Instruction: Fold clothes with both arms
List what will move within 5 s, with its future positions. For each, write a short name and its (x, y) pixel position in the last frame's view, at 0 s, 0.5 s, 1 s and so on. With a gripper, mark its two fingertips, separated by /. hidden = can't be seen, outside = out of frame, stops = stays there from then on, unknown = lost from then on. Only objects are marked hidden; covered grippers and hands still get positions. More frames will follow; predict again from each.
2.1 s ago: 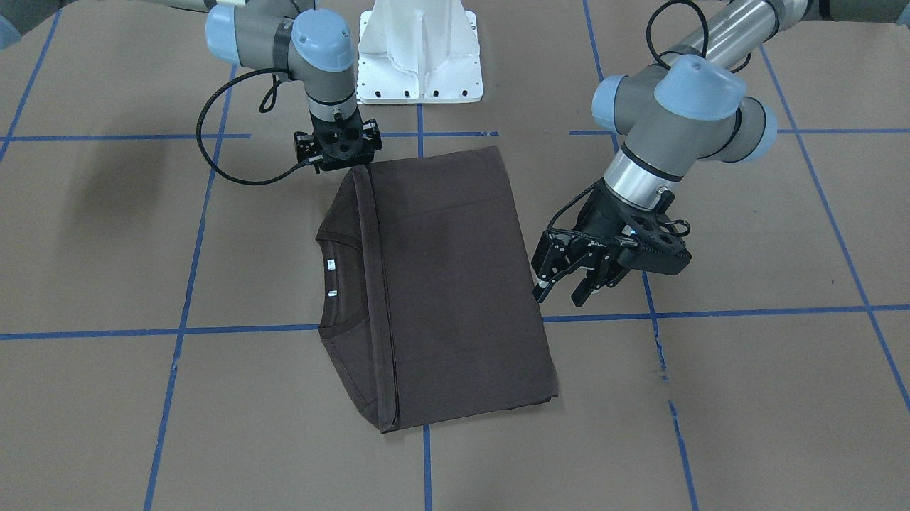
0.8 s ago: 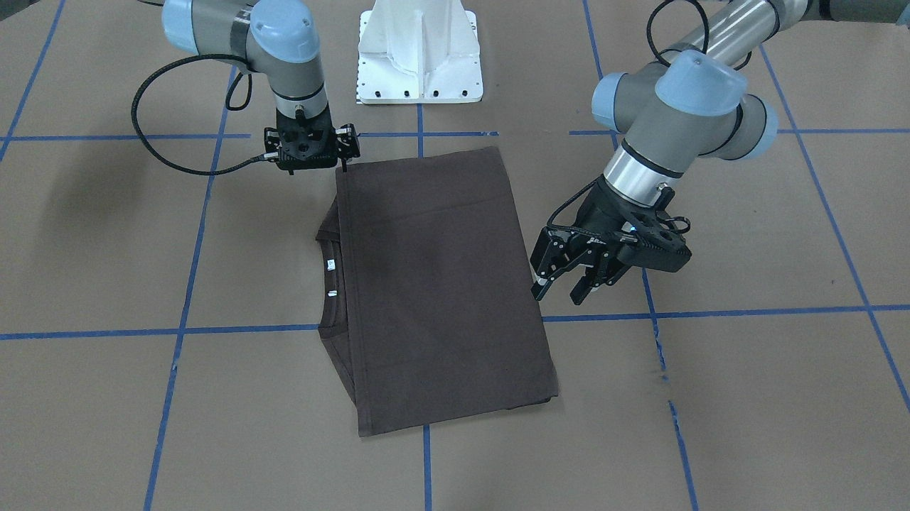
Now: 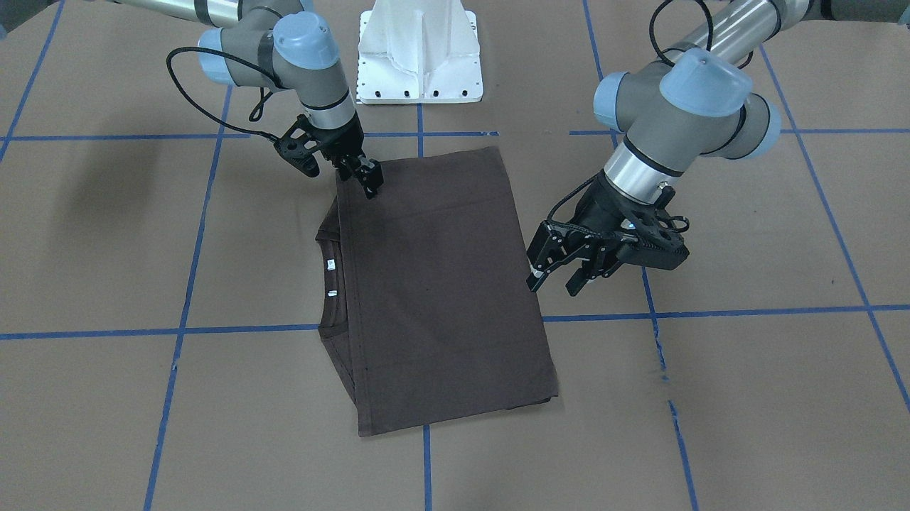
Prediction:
dark brown T-shirt: (432, 287) (432, 287) (432, 287) (431, 284) (426, 276) (421, 267) (416, 259) stops
robot's left gripper: (568, 293)/(532, 288) (565, 290)/(528, 286) (564, 289)/(528, 286) (564, 289)/(528, 286) (565, 289)/(529, 286) (546, 256)/(515, 256) (499, 167)/(472, 168) (498, 140)/(474, 144) (491, 130)/(473, 135) stops
robot's right gripper: (372, 196)/(348, 179) (368, 196)/(344, 179) (364, 195)/(340, 177) (360, 191)/(346, 180) (358, 182)/(357, 181) (356, 168)/(355, 167) (349, 144)/(348, 142) stops

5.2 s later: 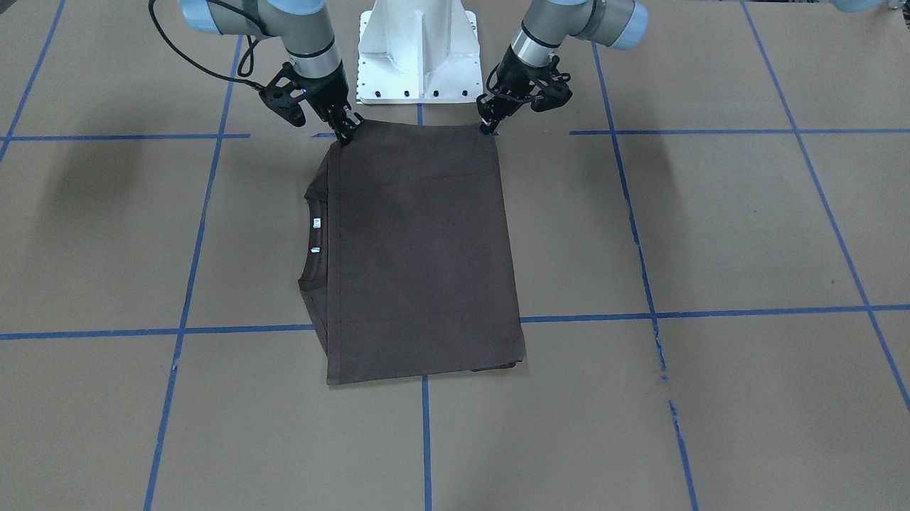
dark brown T-shirt: (412, 254) (410, 247) (408, 239) (408, 248) (410, 270) (411, 281) stops
robot's left gripper: (486, 132)/(481, 134) (483, 116)/(483, 116) (477, 104)/(476, 104) (482, 178)/(481, 178) (500, 233)/(500, 233) (542, 345)/(532, 347) (596, 351)/(550, 353) (624, 313)/(582, 308) (766, 282)/(716, 267) outside outside
robot's right gripper: (347, 143)/(345, 142) (342, 136)/(340, 135) (330, 124)/(329, 123) (335, 192)/(334, 190) (341, 247)/(340, 245) (349, 369)/(335, 356) (290, 401)/(251, 372) (194, 373)/(154, 350) (10, 322)/outside outside outside

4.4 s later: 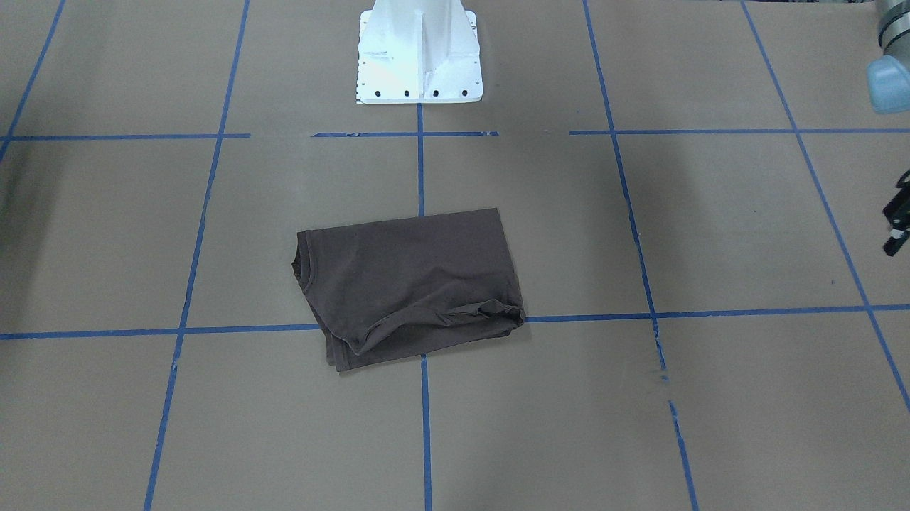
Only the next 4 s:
robot's left gripper: outside/(884, 254) outside outside outside outside outside outside outside outside

